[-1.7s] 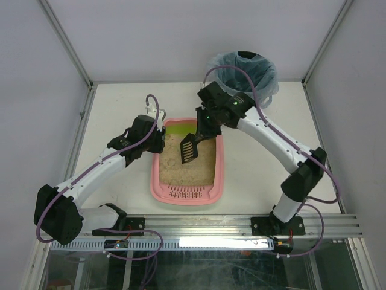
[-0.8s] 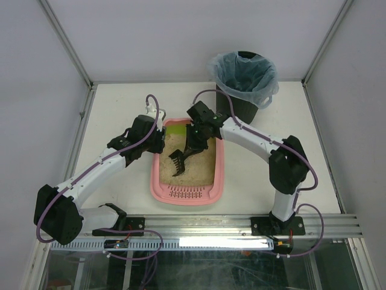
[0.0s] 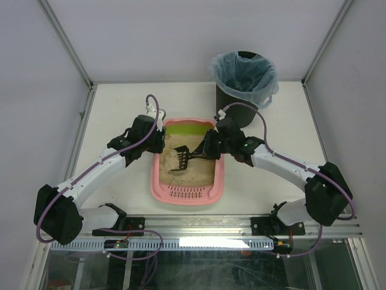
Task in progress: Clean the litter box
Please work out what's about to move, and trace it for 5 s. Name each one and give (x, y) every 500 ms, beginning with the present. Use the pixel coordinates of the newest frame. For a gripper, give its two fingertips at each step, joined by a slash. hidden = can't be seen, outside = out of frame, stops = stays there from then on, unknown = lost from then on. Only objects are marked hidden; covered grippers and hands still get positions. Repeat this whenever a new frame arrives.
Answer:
black slotted scoop: (188, 157) (197, 156) (202, 153) (200, 150) (200, 150) (197, 152) (206, 136) (224, 107) (242, 77) (252, 65) (244, 66)
beige litter clump: (171, 160) (182, 156) (189, 150) (190, 145) (191, 148) (186, 150) (193, 135) (211, 106) (228, 77) (244, 67) hidden
robot's right gripper: (193, 154)/(194, 154) (205, 153)/(206, 154) (216, 156)/(216, 157) (214, 153)/(215, 154) (214, 154)/(214, 155) (212, 153)/(212, 154) (210, 156)/(210, 157) (214, 150)/(215, 151) (253, 85)/(254, 86) (263, 72)/(266, 72) (260, 71)/(263, 70)

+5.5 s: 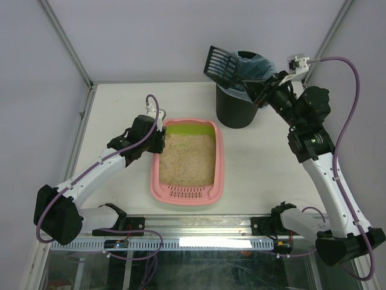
pink litter box: (188, 161) (188, 161) (188, 161) (186, 162) (183, 165) (182, 167) stops
black slotted scoop: (230, 71) (207, 125) (197, 159) (187, 170) (179, 174) (178, 174) (182, 170) (183, 168) (188, 166) (196, 162) (198, 156)
robot's left gripper: (157, 143)/(164, 145) (157, 143)/(164, 145) (157, 143)/(164, 145) (157, 143)/(164, 145) (152, 142)/(159, 144) (158, 143)/(164, 145) (159, 143)/(166, 145) (159, 143)/(166, 145) (159, 143)/(166, 145) (155, 140)/(168, 143) (148, 141)/(162, 143)
robot's right gripper: (242, 81)/(244, 80) (211, 139)/(213, 139) (199, 154)/(201, 153) (192, 167)/(194, 167) (175, 174)/(177, 174) (183, 169)/(185, 170) (184, 164)/(186, 165) (187, 165)/(189, 166) (199, 165)/(200, 166) (208, 163)/(209, 164) (212, 160)/(213, 161)

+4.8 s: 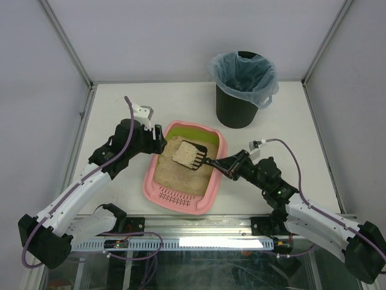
black slotted scoop: (198, 157) (199, 154) (200, 151) (203, 150) (204, 150) (201, 154) (194, 163) (195, 154) (193, 158) (190, 162) (189, 164)
robot's left gripper: (151, 139)/(166, 141) (149, 148)/(162, 149) (154, 154)/(163, 155) (162, 152)/(168, 153) (161, 152)/(170, 153) (159, 152)/(168, 154) (160, 155)/(167, 156) (160, 155)/(166, 156) (161, 155)/(166, 156) stops
robot's right gripper: (212, 161)/(212, 162) (215, 158)/(215, 159) (218, 157)/(218, 158) (221, 156)/(221, 157) (221, 157)/(221, 157) (218, 156)/(219, 157) (203, 162)/(204, 163) (198, 151)/(200, 151) (188, 160)/(190, 160) (192, 164)/(194, 164) (194, 163)/(196, 164)

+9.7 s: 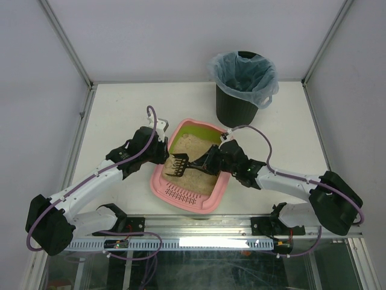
black slotted scoop: (185, 165) (185, 164) (188, 164) (193, 162) (202, 162) (207, 158) (207, 156) (205, 155) (204, 153) (204, 151) (204, 148)
beige litter clump: (169, 163) (168, 163) (170, 164) (176, 161) (188, 160) (197, 155) (196, 153) (194, 152) (192, 151) (195, 152) (201, 155)
robot's right gripper: (190, 164)/(192, 165) (192, 163)/(193, 164) (196, 164)/(197, 165) (201, 163)/(202, 164) (215, 169)/(216, 170) (223, 165)/(223, 166) (221, 164)/(221, 164) (221, 160)/(221, 161) (220, 160)/(220, 161) (221, 160)/(221, 161) (221, 154)/(221, 155)

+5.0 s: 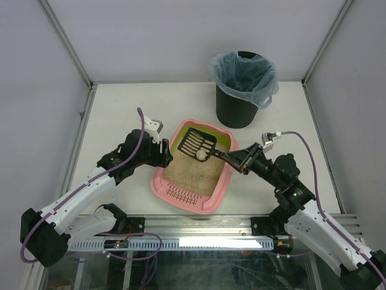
black slotted scoop: (204, 148) (208, 147) (244, 82) (249, 68) (252, 61) (245, 76) (222, 122) (199, 165) (196, 167) (194, 167) (192, 168)
beige litter clump: (201, 155) (201, 152) (235, 87) (234, 75) hidden hidden hidden hidden hidden hidden hidden
robot's left gripper: (159, 154)/(172, 157) (159, 154)/(171, 157) (158, 153)/(171, 156) (159, 153)/(171, 156) (158, 153)/(171, 156) (158, 152)/(171, 155) (149, 148)/(164, 150) stops
robot's right gripper: (221, 154)/(221, 155) (224, 151)/(224, 152) (255, 92)/(256, 94) (257, 75)/(260, 75) (257, 74)/(259, 73) (263, 77)/(266, 77) (232, 137)/(233, 138) (206, 168)/(208, 168) (200, 171)/(203, 172) (194, 179)/(199, 179) (191, 182)/(199, 182)

